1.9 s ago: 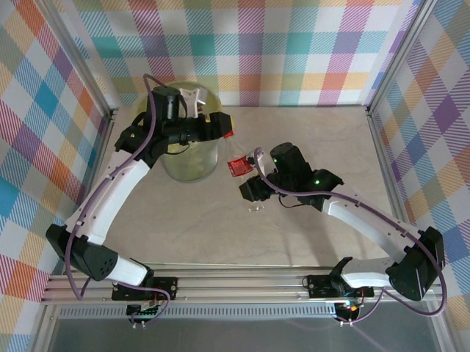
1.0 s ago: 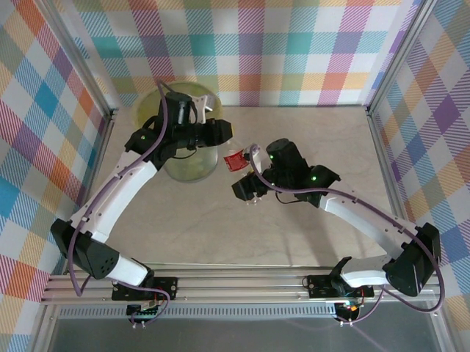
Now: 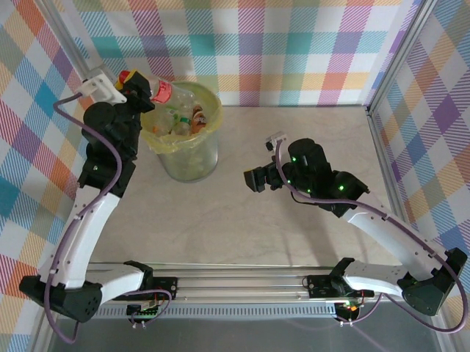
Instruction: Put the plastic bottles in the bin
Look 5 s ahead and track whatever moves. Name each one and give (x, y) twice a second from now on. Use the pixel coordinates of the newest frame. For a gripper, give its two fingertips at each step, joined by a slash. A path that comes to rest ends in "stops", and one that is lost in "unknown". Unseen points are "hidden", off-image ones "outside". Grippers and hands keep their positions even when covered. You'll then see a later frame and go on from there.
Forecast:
clear bottle with red label: (163, 92) (169, 97) (175, 102) (180, 108) stops
clear bottle with blue label: hidden hidden hidden hidden hidden (305, 180) (305, 180) (304, 181) (301, 182) (298, 183) (294, 181)
robot's left gripper: (126, 75)/(134, 71) (140, 80)/(149, 77) (152, 79)/(161, 79) (158, 96)/(177, 97) (139, 102)/(162, 99) (128, 108)/(157, 98) (133, 124)/(161, 113) (138, 127)/(166, 116) (140, 129)/(167, 118) stops
robot's right gripper: (247, 172)/(271, 159) (248, 171)/(273, 158) (248, 170)/(274, 158) (248, 172)/(273, 161) (248, 172)/(273, 161) (283, 159)/(309, 161) (299, 156)/(321, 163) (298, 163)/(318, 171) (294, 176)/(313, 185) (287, 186)/(307, 192) (285, 192)/(302, 195)

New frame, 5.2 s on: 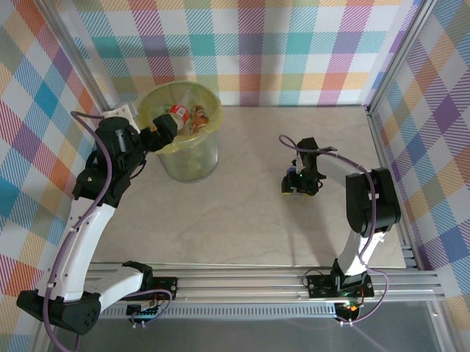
clear bottle with blue label: (293, 179) (287, 163) (270, 151) (258, 144) (246, 134) (234, 125) (215, 110) (194, 101) (193, 111) (196, 112) (202, 112)
robot's left gripper: (143, 131)/(168, 119) (155, 129)/(180, 119) (215, 129)/(235, 126) (235, 139)/(255, 138) (244, 143)/(261, 142) (244, 139)/(256, 138) (201, 99)/(215, 98) (186, 94)/(200, 95) (184, 107)/(203, 109) (179, 102)/(201, 103) (180, 107)/(194, 107)
robot's right gripper: (286, 192)/(299, 194) (277, 171)/(290, 171) (257, 168)/(267, 164) (248, 161)/(256, 157) (240, 158)/(248, 154) (237, 159)/(251, 152) (245, 158)/(264, 150) (249, 160)/(269, 154) stops

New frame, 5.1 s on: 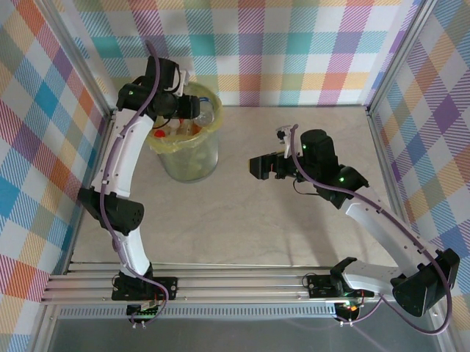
robot's left gripper: (180, 109)/(195, 109) (177, 111)/(192, 112) (148, 96)/(170, 94) (96, 157)/(128, 142) (105, 197)/(132, 179) (118, 195)/(144, 181) (122, 186)/(148, 175) (139, 182)/(164, 177) (152, 176)/(176, 175) stops
robot's right gripper: (249, 162)/(270, 156) (250, 163)/(271, 157) (266, 161)/(292, 158) (291, 171)/(320, 169) (300, 175)/(329, 176) (305, 176)/(334, 179) (309, 172)/(337, 177) (310, 172)/(338, 177) (315, 173)/(342, 178) (319, 171)/(346, 176) (314, 170)/(340, 171)

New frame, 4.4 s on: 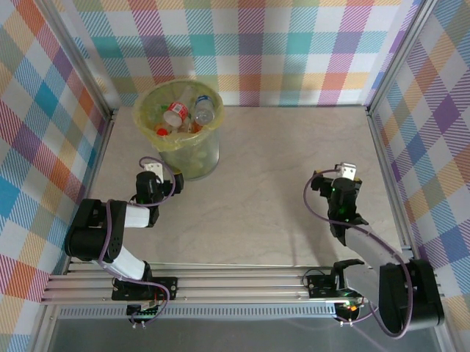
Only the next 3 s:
robot's right gripper: (321, 172)/(348, 177) (314, 170)/(340, 172) (313, 170)/(337, 172) (309, 168)/(332, 168) stops

